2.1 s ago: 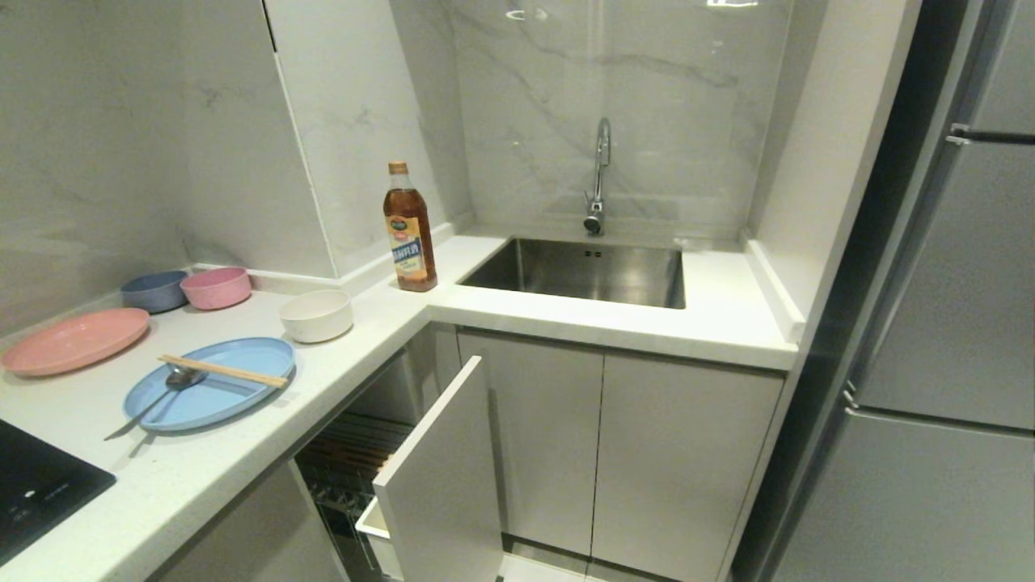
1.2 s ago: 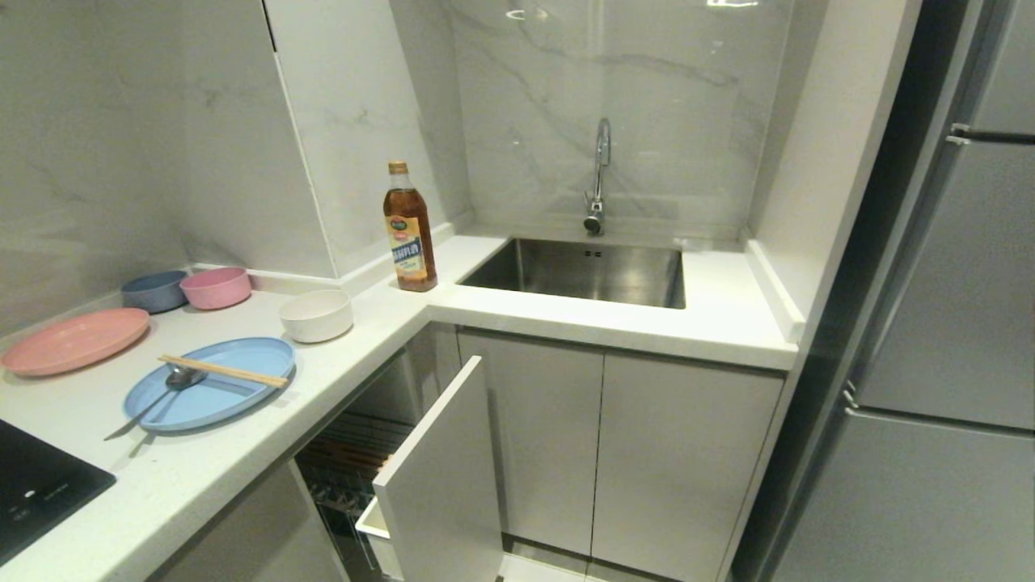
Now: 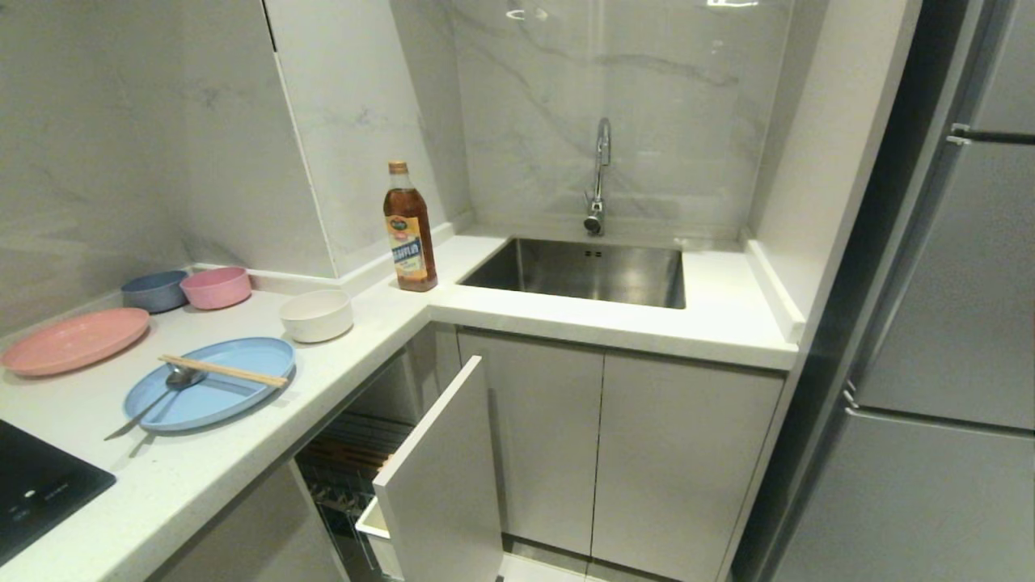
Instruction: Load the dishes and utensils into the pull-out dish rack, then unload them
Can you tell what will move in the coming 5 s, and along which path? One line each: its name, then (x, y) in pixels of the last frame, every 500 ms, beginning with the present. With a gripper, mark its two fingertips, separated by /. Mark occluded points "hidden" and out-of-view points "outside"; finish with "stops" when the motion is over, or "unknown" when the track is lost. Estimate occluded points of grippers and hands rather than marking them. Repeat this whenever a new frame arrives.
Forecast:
pull-out wire dish rack: (404, 490) (404, 490) (404, 490) (404, 490) (404, 490) (404, 490) (407, 490) (416, 492) (434, 496) (448, 498) (458, 501)
robot's left gripper: outside outside (193, 252)/(195, 252) (334, 350)/(336, 350) (368, 394)/(370, 394) (390, 415)/(391, 415) (413, 431)/(414, 431) (443, 438)/(444, 438) (485, 445)/(486, 445) (525, 456)/(527, 456) (525, 454)/(526, 454)

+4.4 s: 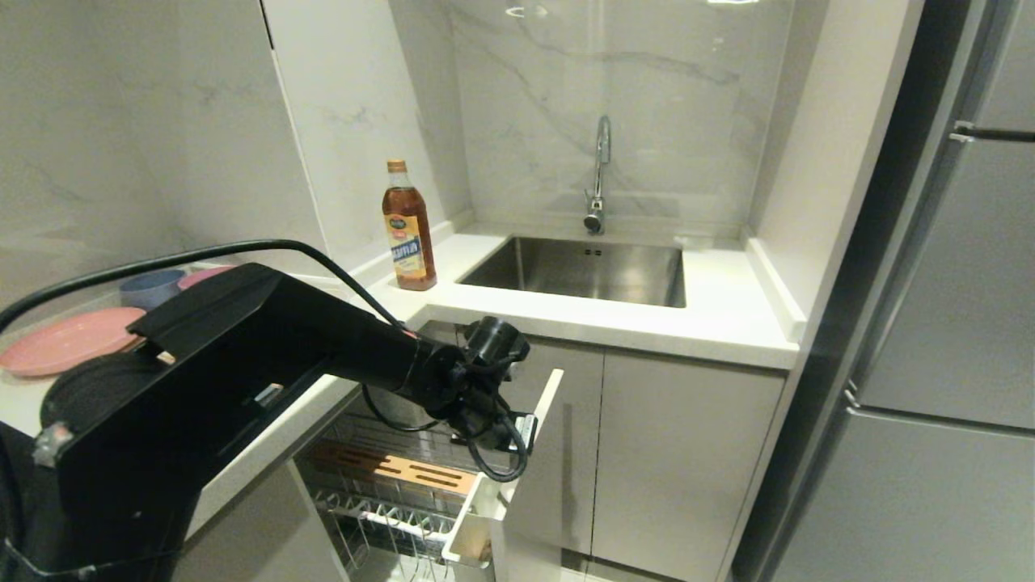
pull-out wire dish rack: (446, 498) (456, 500) (466, 503) (466, 503) (466, 503) (466, 503) (466, 503) (466, 503) (465, 498) (460, 481) (455, 469)
wooden chopsticks: hidden hidden (223, 370) (223, 370) (223, 370) (223, 370) (223, 370) (223, 370) (218, 362) (202, 325) (190, 303)
metal spoon: hidden hidden (158, 399) (158, 399) (158, 399) (158, 399) (158, 399) (158, 399) (154, 391) (133, 351) (118, 329)
robot's left gripper: (518, 453)/(519, 453) (527, 457)/(528, 457) (488, 387)/(489, 387) (272, 209)/(274, 209) outside outside outside stops

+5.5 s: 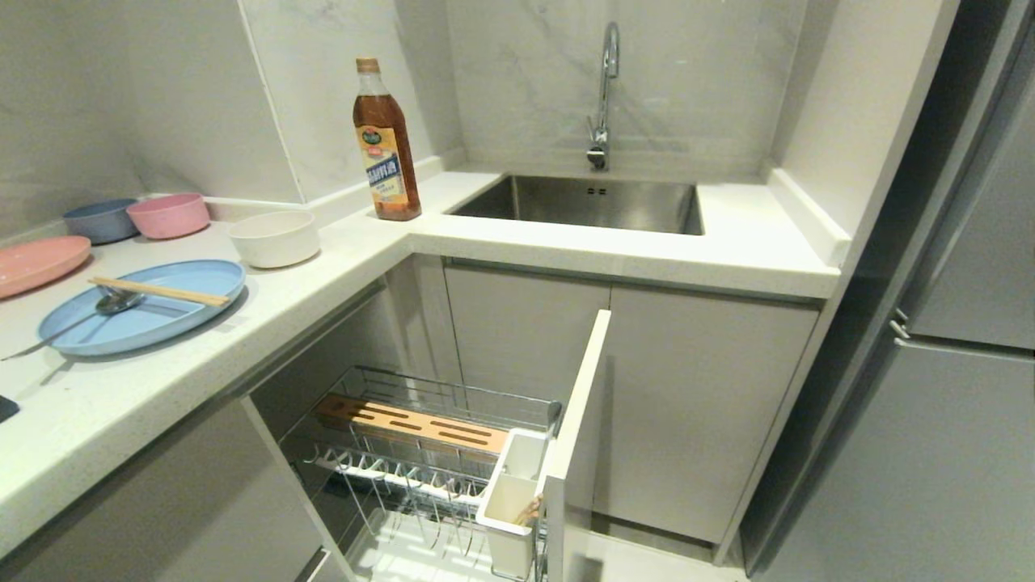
pull-out wire dish rack: (453, 458) (443, 443) (435, 435) (429, 429) stops
wooden chopsticks: (160, 291) (101, 278) hidden hidden hidden hidden hidden hidden hidden hidden hidden
metal spoon: (81, 320) (30, 303) hidden hidden hidden hidden hidden hidden hidden hidden hidden
robot's left gripper: outside outside outside outside outside outside outside outside outside outside outside/(21, 237)

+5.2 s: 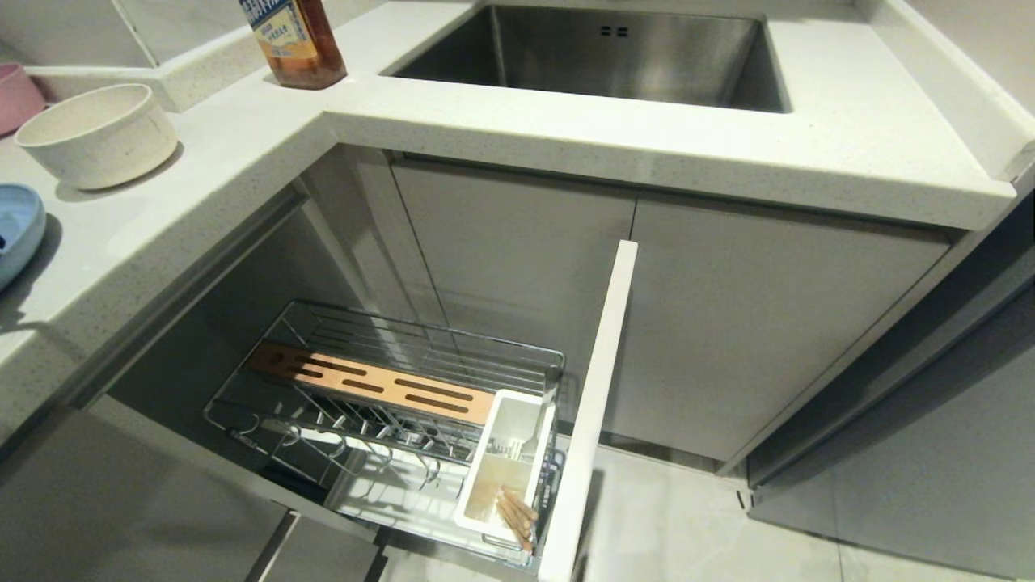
wooden chopsticks: hidden hidden hidden hidden hidden (136, 444) (239, 525) (354, 561) (406, 546) (441, 530) (459, 523)
robot's left gripper: outside/(17, 253) outside outside outside outside outside (253, 574)/(267, 573) outside (422, 575)/(435, 574) (456, 560)/(468, 558) (475, 546)/(485, 544)

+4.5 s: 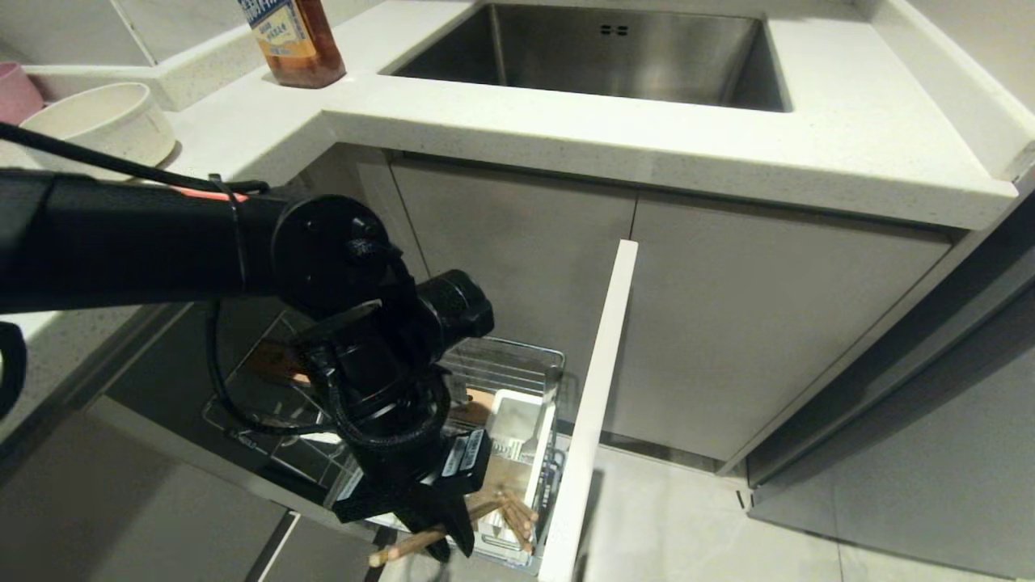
wooden chopsticks: (440, 530) (458, 523) (475, 516) stops
robot's left gripper: (454, 561)/(466, 559) (474, 547)/(484, 545) (478, 544)/(497, 541) (447, 542)/(517, 527) (398, 517)/(457, 504) (274, 421)/(277, 420) (25, 238)/(28, 238) outside outside outside outside

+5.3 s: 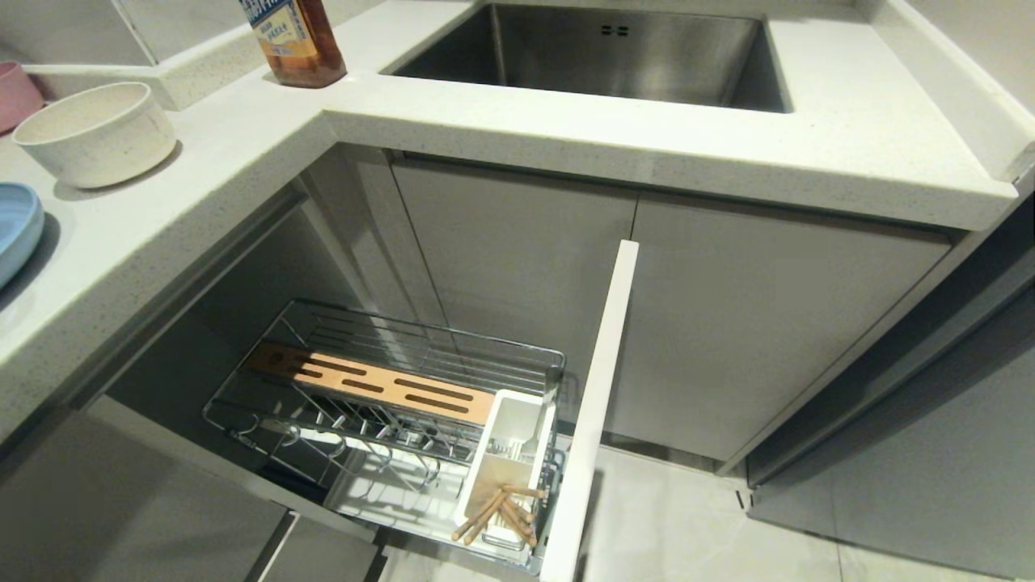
metal spoon: hidden hidden hidden hidden hidden hidden (100, 283) (186, 372) (348, 421) (419, 440) (457, 450)
robot's left gripper: outside outside outside outside outside outside (105, 265)/(108, 262) (261, 364)/(264, 362) (394, 432)/(397, 430) (461, 460)/(464, 459) (487, 469)/(490, 468)

